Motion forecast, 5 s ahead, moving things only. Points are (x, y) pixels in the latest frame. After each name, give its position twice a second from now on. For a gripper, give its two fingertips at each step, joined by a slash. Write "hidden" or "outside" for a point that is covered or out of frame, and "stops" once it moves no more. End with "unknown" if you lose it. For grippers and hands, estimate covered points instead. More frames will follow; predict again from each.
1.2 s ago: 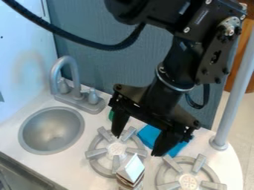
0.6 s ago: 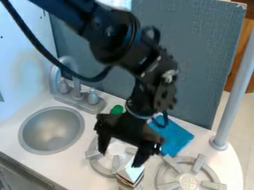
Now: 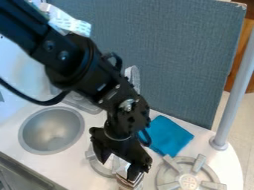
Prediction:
brown and white milk carton: (130, 177) (130, 177) (130, 177) (130, 177) (131, 177) (122, 171) (122, 153) (145, 133) (171, 128) (188, 128) (197, 131)
black robot gripper: (102, 163)/(131, 180) (107, 161)/(134, 177) (113, 161)/(138, 176) (118, 165)/(141, 180) (121, 163)/(142, 178) (111, 155)/(133, 169) (109, 137)/(132, 149) (133, 119)/(156, 128) (161, 115)/(184, 124) (178, 117)/(201, 126) (187, 120)/(211, 129)

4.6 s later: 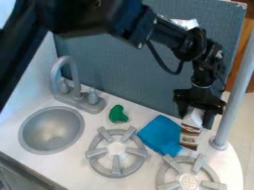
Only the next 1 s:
brown and white milk carton: (192, 129) (198, 131) (204, 134)
black robot gripper: (182, 118)/(205, 126) (188, 121)/(212, 129) (195, 124)/(220, 132)

